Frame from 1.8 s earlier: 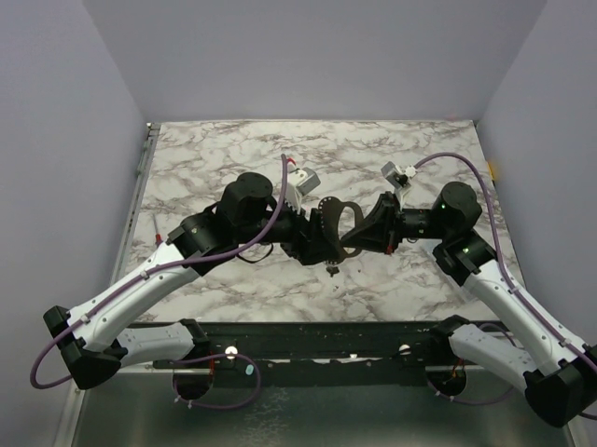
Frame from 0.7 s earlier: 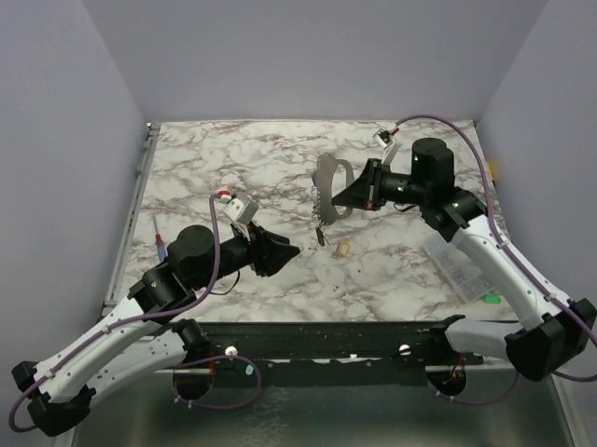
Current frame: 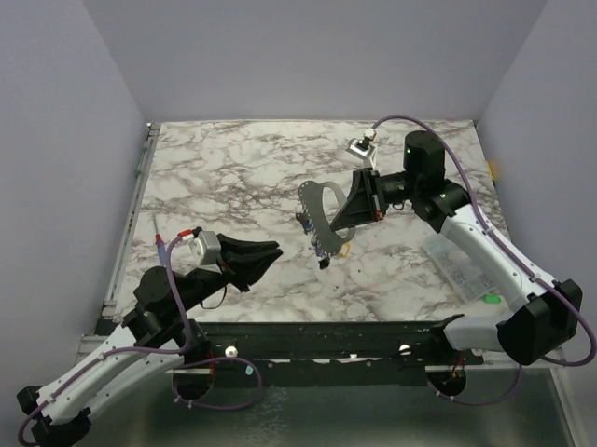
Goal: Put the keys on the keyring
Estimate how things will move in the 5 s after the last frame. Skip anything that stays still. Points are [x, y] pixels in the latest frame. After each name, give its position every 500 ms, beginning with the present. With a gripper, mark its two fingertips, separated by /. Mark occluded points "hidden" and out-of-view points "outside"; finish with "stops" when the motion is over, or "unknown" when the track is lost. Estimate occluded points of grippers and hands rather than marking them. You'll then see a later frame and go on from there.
robot's left gripper: [279, 244]/[282, 250] [294, 246]/[297, 252] [301, 241]/[302, 242] [306, 238]/[306, 238] [312, 237]/[312, 238] [309, 229]/[312, 233] [305, 225]/[310, 232] [304, 224]/[308, 228] [308, 222]/[313, 228] [308, 221]/[314, 229] [309, 223]/[316, 232]

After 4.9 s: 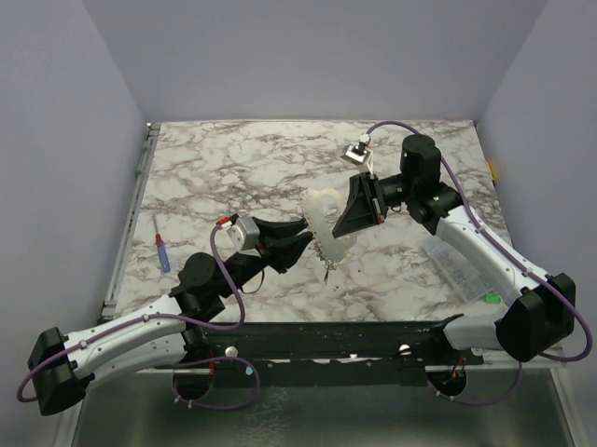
metal keyring plate with attached keys: [328, 225] [329, 225] [329, 225] [328, 226] [327, 233] [327, 242] [331, 247] [336, 252] [340, 256] [339, 259] [338, 263]
robot's left gripper: [309, 223]/[316, 231] [310, 223]/[315, 229] [309, 221]/[313, 226] [309, 225]/[309, 225] [309, 231]/[309, 231] [308, 239]/[308, 239] [317, 240]/[317, 240] [322, 248]/[322, 248] [322, 250]/[322, 250] stops
robot's right gripper: [334, 233]/[334, 233] [334, 233]/[334, 233] [335, 233]/[335, 233] [335, 232]/[335, 232] [334, 225]/[331, 219] [338, 223]/[341, 210] [333, 256]/[328, 239] [324, 258]/[318, 242] [325, 255]/[321, 239] [324, 251]/[321, 240] [322, 250]/[320, 243]

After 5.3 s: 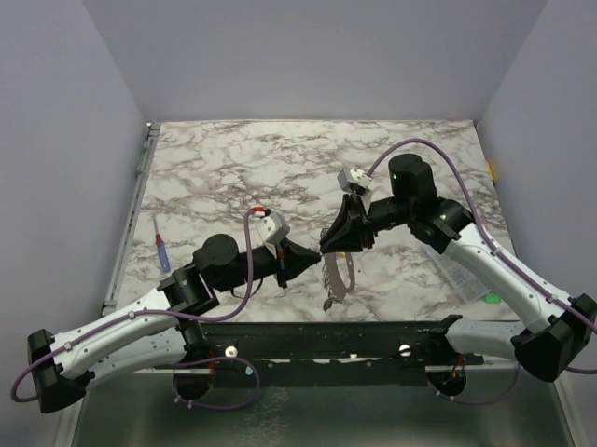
metal keyring plate with attached keys: [338, 264] [333, 262] [328, 259] [324, 256] [323, 251] [323, 246] [325, 248] [326, 250] [331, 248] [333, 237] [329, 242]
robot's left gripper: [320, 254]/[320, 254] [320, 256]/[320, 256] [319, 250]/[319, 250] [319, 246]/[319, 246] [318, 242]/[318, 242] [312, 238]/[312, 238] [309, 238]/[309, 238] [309, 240]/[309, 240] [311, 238]/[311, 238] [286, 230]/[296, 244] [298, 245]/[301, 249]
robot's right gripper: [321, 250]/[320, 245] [324, 256]/[323, 250] [334, 253]/[335, 231] [331, 261]/[331, 245] [330, 249]/[337, 220] [335, 254]/[344, 232] [345, 260]/[336, 240] [342, 254]/[331, 242] [337, 247]/[335, 245] [337, 234]/[337, 234] [332, 240]/[332, 240]

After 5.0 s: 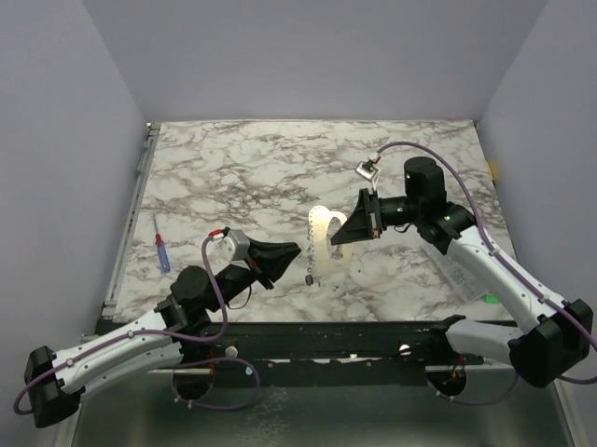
metal keyring plate with attached keys: [329, 242] [334, 253] [334, 254] [334, 255] [334, 256] [335, 256] [335, 256] [335, 256] [331, 254] [327, 249] [326, 252]
robot's left gripper: [298, 245]/[301, 248] [297, 251]/[302, 256] [303, 246]/[311, 255] [309, 246]/[318, 258] [313, 249]/[318, 257] [315, 251]/[318, 256] [316, 249]/[320, 256] [317, 250]/[320, 255] [316, 251]/[316, 251] [310, 247]/[310, 247] [308, 251]/[308, 251]
robot's right gripper: [332, 239]/[332, 239] [336, 249]/[336, 249] [336, 250]/[336, 250] [336, 251]/[336, 251] [337, 252]/[337, 252] [337, 252]/[337, 252] [337, 252]/[337, 252] [337, 251]/[337, 251] [337, 253]/[337, 253] [334, 248]/[341, 249] [339, 211]/[358, 208]

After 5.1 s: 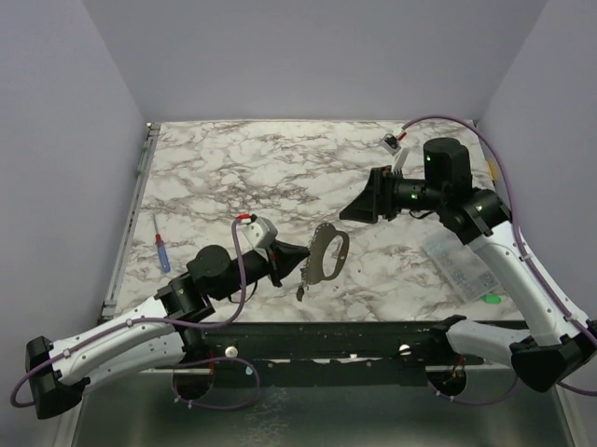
metal keyring plate with attached keys: [326, 253] [330, 253] [329, 252] [327, 260] [310, 287] [299, 302] [299, 302] [299, 302] [299, 302] [300, 300] [300, 290]
robot's left gripper: [310, 251]/[310, 251] [314, 251]/[314, 251] [318, 253]/[318, 253] [321, 254]/[321, 254] [326, 256]/[326, 256] [304, 234]/[318, 247] [279, 274]/[301, 281] [279, 301]/[288, 305] [284, 301]/[291, 305] [288, 303]/[290, 304] [294, 298]/[294, 298]
robot's right gripper: [341, 214]/[351, 210] [328, 241]/[331, 239] [318, 233]/[323, 232] [327, 234]/[330, 225] [339, 252]/[332, 238] [328, 238]/[332, 224] [333, 271]/[347, 267] [326, 272]/[341, 266] stops

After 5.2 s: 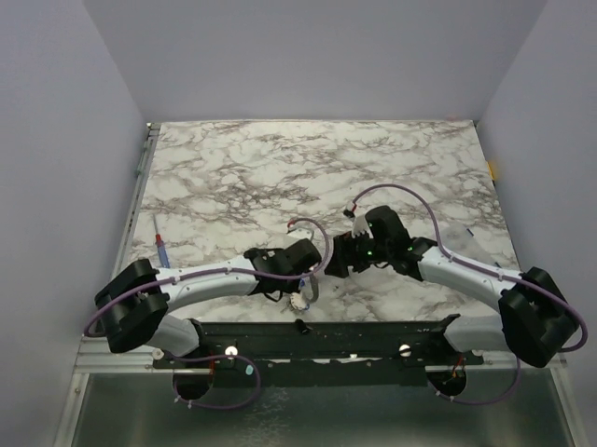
metal keyring plate with attached keys: [300, 286] [304, 275] [308, 274] stops
robot's left gripper: [292, 283]/[292, 283] [285, 267]/[313, 275] [291, 273]/[298, 275] [285, 277]/[288, 278] [290, 276]/[293, 277] [293, 277]/[296, 278] [296, 268]/[309, 273] [303, 267]/[308, 270] [292, 269]/[299, 274] [300, 268]/[307, 272] [303, 269]/[308, 272]

